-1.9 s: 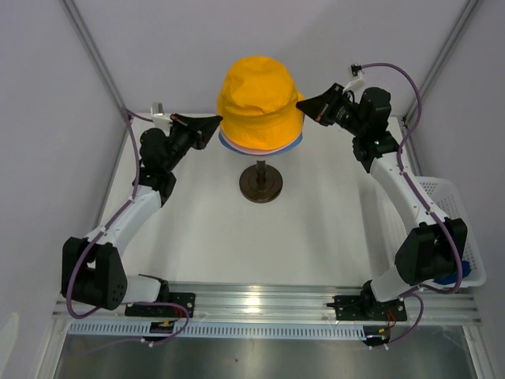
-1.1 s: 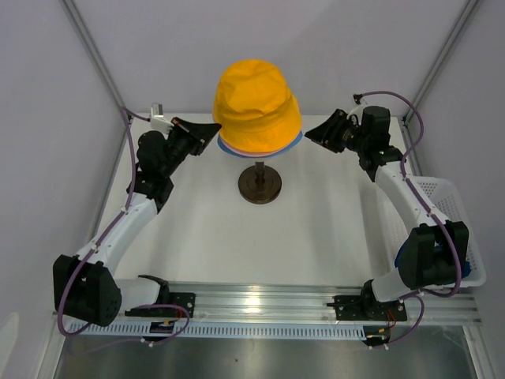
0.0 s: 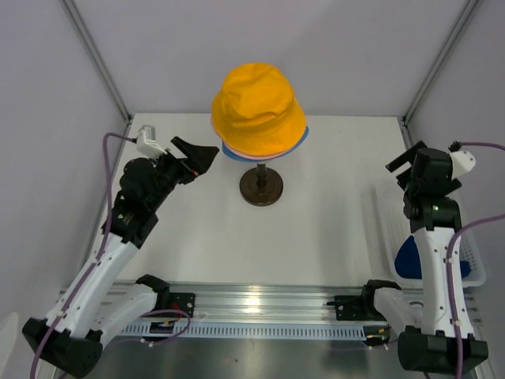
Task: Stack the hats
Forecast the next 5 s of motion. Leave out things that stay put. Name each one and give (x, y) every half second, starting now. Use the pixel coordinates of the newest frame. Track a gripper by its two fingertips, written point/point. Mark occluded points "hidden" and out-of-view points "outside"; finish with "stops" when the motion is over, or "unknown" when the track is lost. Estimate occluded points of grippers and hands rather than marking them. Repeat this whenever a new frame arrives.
dark blue bucket hat: (426, 261) (426, 261) (426, 261) (426, 261) (426, 261) (426, 261) (431, 229) (416, 151) (368, 131) (370, 128) (373, 129)
robot's left gripper: (199, 157)/(216, 147) (188, 166)/(210, 162) (192, 173)/(214, 170) (199, 174)/(220, 175) (206, 173)/(225, 178) (206, 174)/(225, 178) (212, 177)/(230, 182) (256, 162)/(270, 174) (316, 153)/(329, 148) (345, 135)/(357, 122) (369, 125)/(373, 121)
robot's right gripper: (399, 162)/(421, 186) (430, 210)/(445, 243) (410, 229)/(425, 255) (412, 228)/(412, 228) (419, 219)/(433, 251) (427, 232)/(433, 263) (431, 224)/(431, 224) (422, 133)/(422, 133) (375, 116)/(375, 116) (371, 114)/(371, 114) (379, 119)/(379, 119)

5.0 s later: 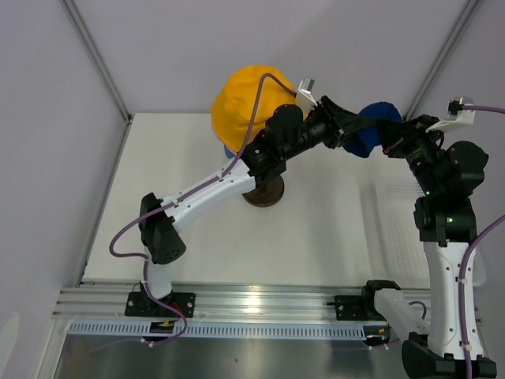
dark blue bucket hat: (373, 130) (357, 123) (322, 74) (317, 67) (300, 74) (288, 80) (282, 85) (276, 84) (272, 74) (268, 84) (266, 85)
robot's left gripper: (370, 125)/(373, 121) (365, 91)/(365, 91) (315, 48)/(315, 48) (297, 43)/(297, 43) (279, 60)/(279, 60) (261, 80)/(261, 80) (249, 89)/(249, 89) (247, 83)/(247, 83) (242, 68)/(242, 68) (232, 93)/(232, 93) (229, 101)/(229, 101)
robot's right gripper: (379, 119)/(379, 119) (376, 114)/(401, 122) (364, 113)/(385, 120) (353, 109)/(357, 126) (335, 88)/(332, 103) (328, 74)/(326, 86) (324, 50)/(329, 55) (312, 76)/(312, 76) (307, 69)/(321, 65) (311, 98)/(322, 106) (315, 84)/(317, 94)

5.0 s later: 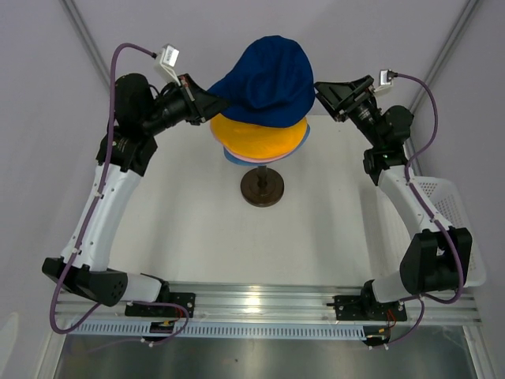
dark blue bucket hat: (266, 85) (267, 84) (265, 83) (255, 82) (244, 83) (244, 64) (246, 51) (246, 55) (245, 63) (248, 67) (259, 85)
robot's left gripper: (229, 101)/(229, 101) (231, 98)/(231, 98) (233, 99)/(233, 99) (224, 97)/(224, 97) (206, 109)/(206, 109) (212, 52)/(212, 52) (233, 81)/(233, 81) (235, 61)/(235, 61) (228, 81)/(228, 81) (233, 97)/(233, 97) (250, 127)/(250, 127)
robot's right gripper: (316, 83)/(317, 93) (312, 87)/(311, 98) (312, 94)/(312, 94) (316, 61)/(316, 61) (291, 82)/(291, 82) (288, 46)/(288, 46) (279, 57)/(279, 57) (281, 48)/(281, 48) (283, 64)/(285, 64) (304, 59)/(304, 63) (305, 82)/(308, 91)

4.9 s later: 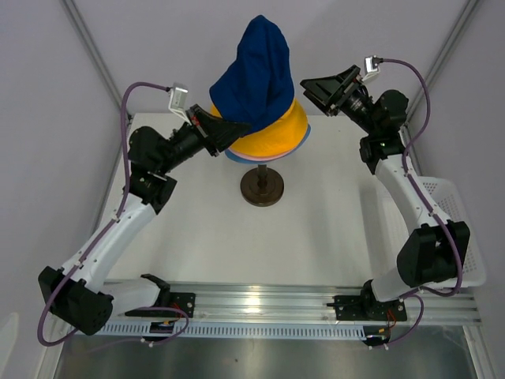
dark blue bucket hat: (256, 81) (269, 97) (266, 106) (257, 108) (258, 108) (259, 109) (259, 109) (257, 104) (251, 103) stops
light blue bucket hat: (264, 123) (264, 123) (264, 123) (262, 122) (261, 122) (261, 122) (261, 122) (260, 122) (257, 123) (255, 124) (253, 125)
robot's left gripper: (249, 123)/(249, 123) (257, 128)/(257, 128) (254, 133)/(254, 133) (233, 128)/(233, 128) (217, 124)/(232, 124) (188, 83)/(208, 84) (216, 101)/(221, 99) (217, 73)/(217, 73) (216, 85)/(216, 85) (214, 93)/(214, 93) (212, 96)/(212, 96)
robot's right gripper: (302, 81)/(305, 91) (304, 82)/(303, 90) (316, 93)/(321, 101) (291, 92)/(295, 97) (292, 92)/(292, 92) (292, 92)/(292, 92) (292, 92)/(292, 92) (293, 80)/(293, 80) (284, 79)/(295, 84) (304, 89)/(310, 98) (296, 107)/(299, 117)

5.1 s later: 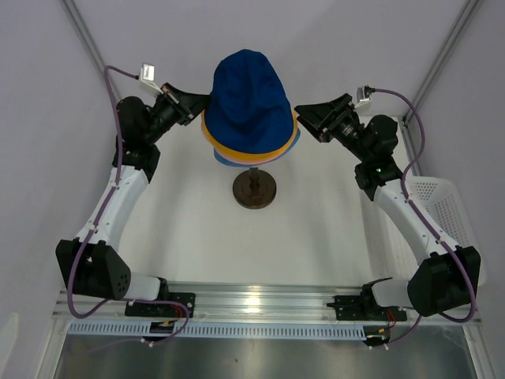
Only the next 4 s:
yellow bucket hat: (249, 114) (248, 116) (246, 119) (242, 120) stops
dark blue bucket hat: (249, 104) (247, 107) (245, 107) (241, 112) (239, 116) (240, 120) (238, 118) stops
pink bucket hat: (250, 121) (248, 123) (246, 125) (243, 125) stops
light blue bucket hat: (253, 126) (251, 127) (250, 130) (246, 131) stops
robot's left gripper: (212, 97)/(212, 97) (210, 100)/(210, 100) (207, 106)/(207, 106) (195, 118)/(195, 118) (192, 122)/(192, 122) (198, 130)/(198, 130) (189, 156)/(201, 150) (140, 154)/(167, 147) (150, 209)/(176, 202)
robot's right gripper: (296, 107)/(298, 116) (289, 116)/(291, 123) (287, 116)/(287, 118) (294, 120)/(294, 120) (282, 107)/(282, 107) (282, 110)/(282, 110) (288, 107)/(300, 114) (354, 106)/(377, 119) (358, 165)/(383, 176)

